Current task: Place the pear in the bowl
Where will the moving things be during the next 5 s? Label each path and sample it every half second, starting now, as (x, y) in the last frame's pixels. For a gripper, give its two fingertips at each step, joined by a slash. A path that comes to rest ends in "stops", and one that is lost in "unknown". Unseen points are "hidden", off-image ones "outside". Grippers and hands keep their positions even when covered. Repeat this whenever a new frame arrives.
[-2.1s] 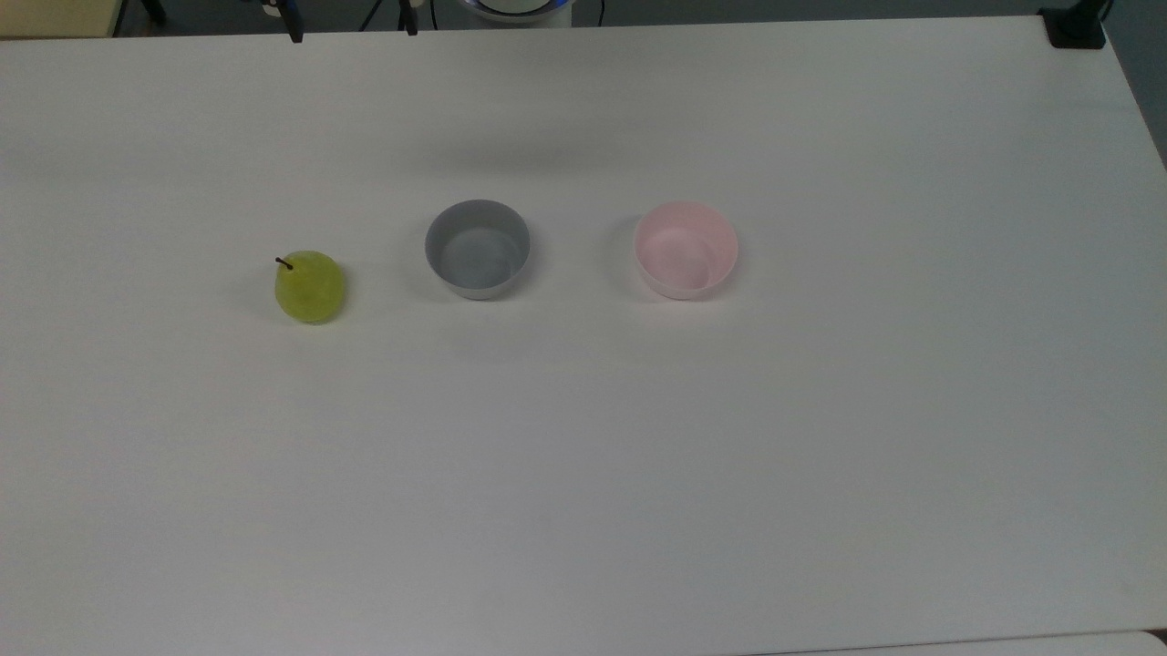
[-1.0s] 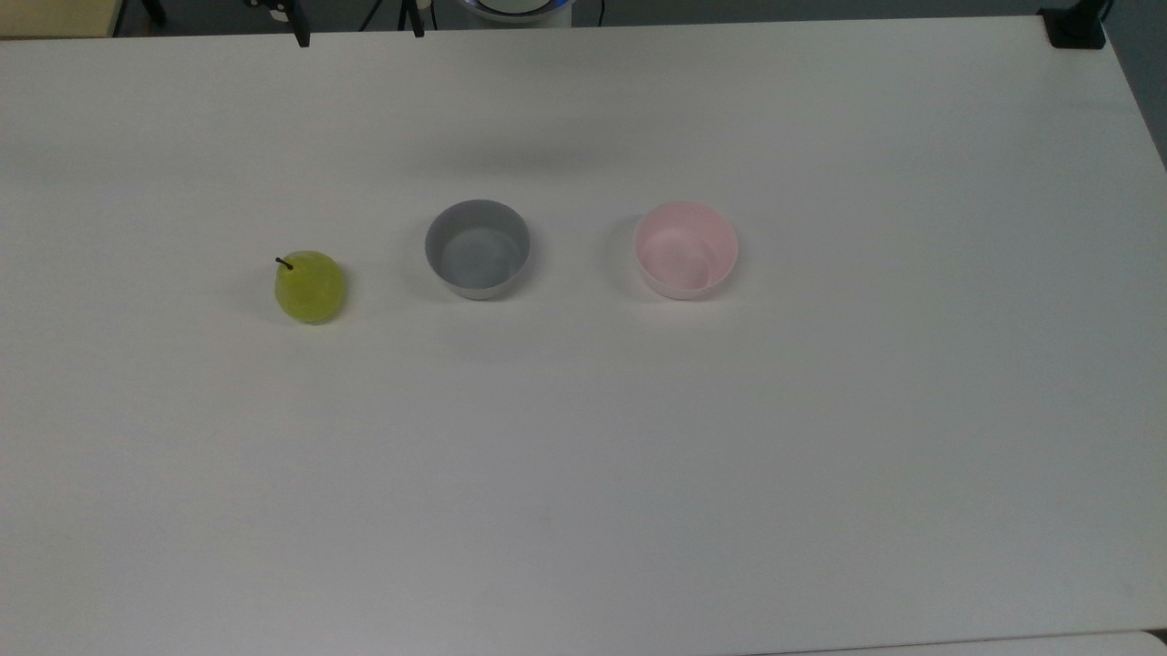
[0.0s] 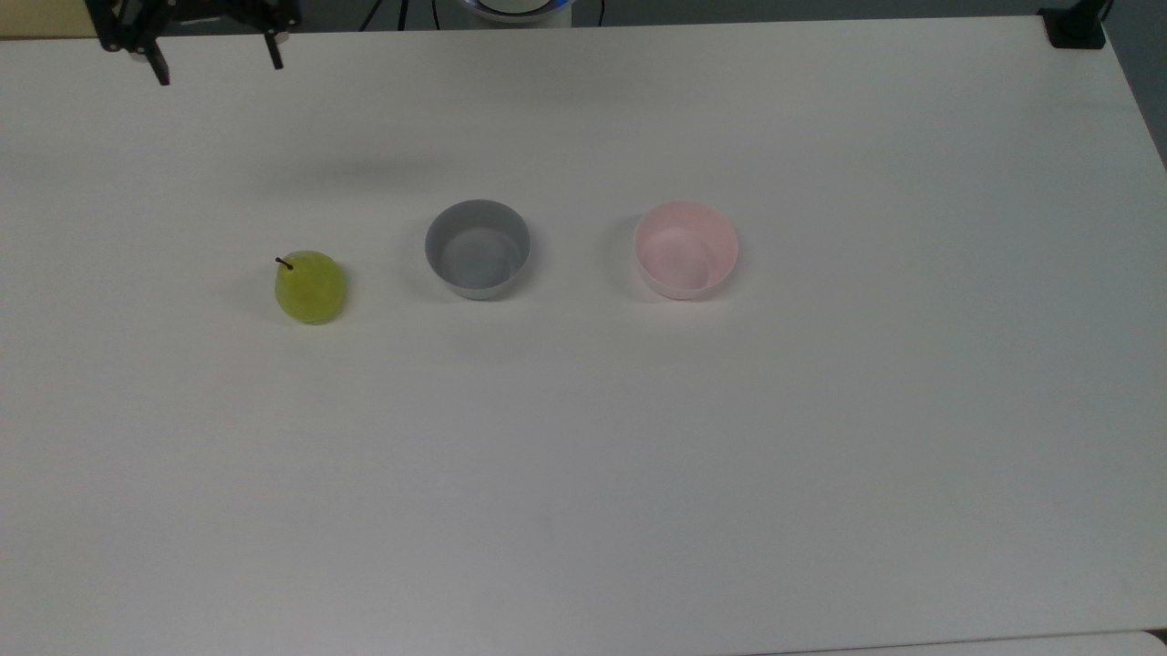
green pear: (310, 288) (310, 288) (310, 288) (310, 288) (315, 290) (318, 271) (320, 229) (326, 155) (379, 108) (467, 97) (568, 150)
gripper: (172, 81)/(277, 70) (158, 149)/(257, 142) (191, 220)/(280, 221) (229, 258)/(313, 261) (272, 296)/(346, 299) (278, 298)/(338, 300) (282, 247)/(346, 246) (288, 163)/(358, 160) (320, 119)/(394, 112) (433, 98)/(507, 89) (532, 167)/(600, 158)

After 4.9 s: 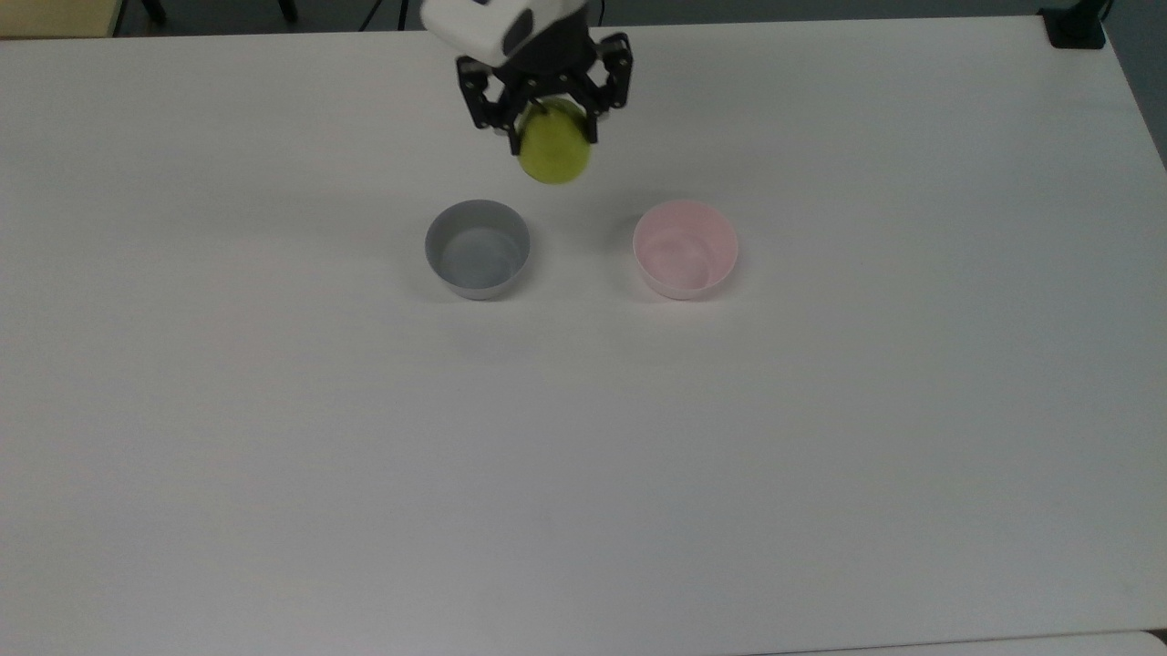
green pear: (554, 142) (636, 190) (673, 234) (688, 248) stops
gripper: (517, 156)/(586, 148) (603, 208)/(665, 198) (643, 261)/(700, 251) (657, 263)/(714, 253) (658, 270)/(712, 260) (645, 266)/(721, 255) (602, 218)/(684, 211) (511, 138)/(602, 142) (423, 65)/(519, 74) (360, 59)/(459, 49) (317, 39)/(421, 33)

